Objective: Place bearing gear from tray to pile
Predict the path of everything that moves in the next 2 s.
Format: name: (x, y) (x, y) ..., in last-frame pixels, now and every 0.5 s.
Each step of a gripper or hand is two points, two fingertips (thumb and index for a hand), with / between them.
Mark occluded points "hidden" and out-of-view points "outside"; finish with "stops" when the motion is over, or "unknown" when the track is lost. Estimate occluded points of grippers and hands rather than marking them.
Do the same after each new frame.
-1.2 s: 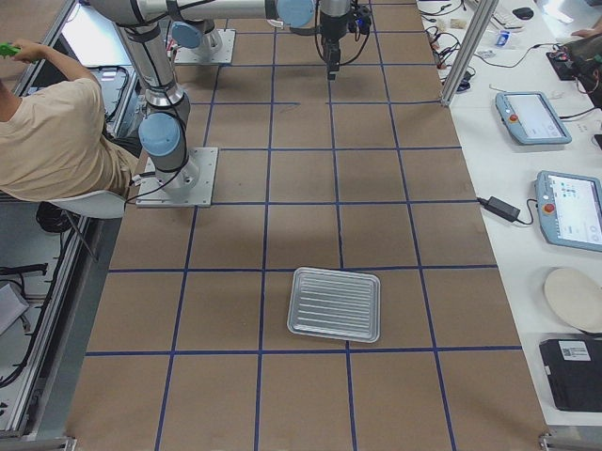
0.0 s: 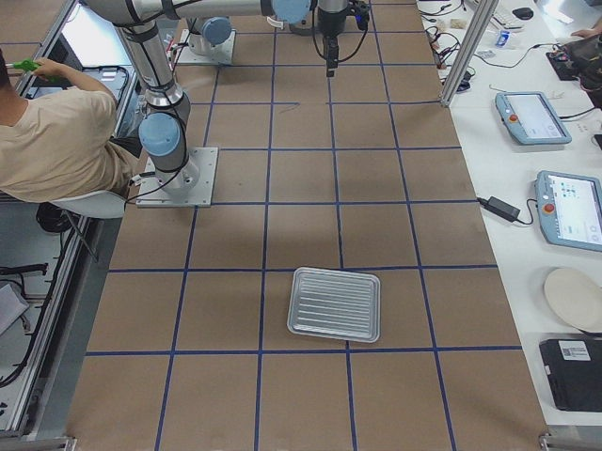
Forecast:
human hand on the left: (34, 61)/(32, 72) (36, 61)/(34, 71) (38, 60)/(35, 70) (40, 59)/(38, 68) (44, 53)/(41, 63)
robot's left gripper: outside/(311, 2) outside/(310, 5) outside outside outside

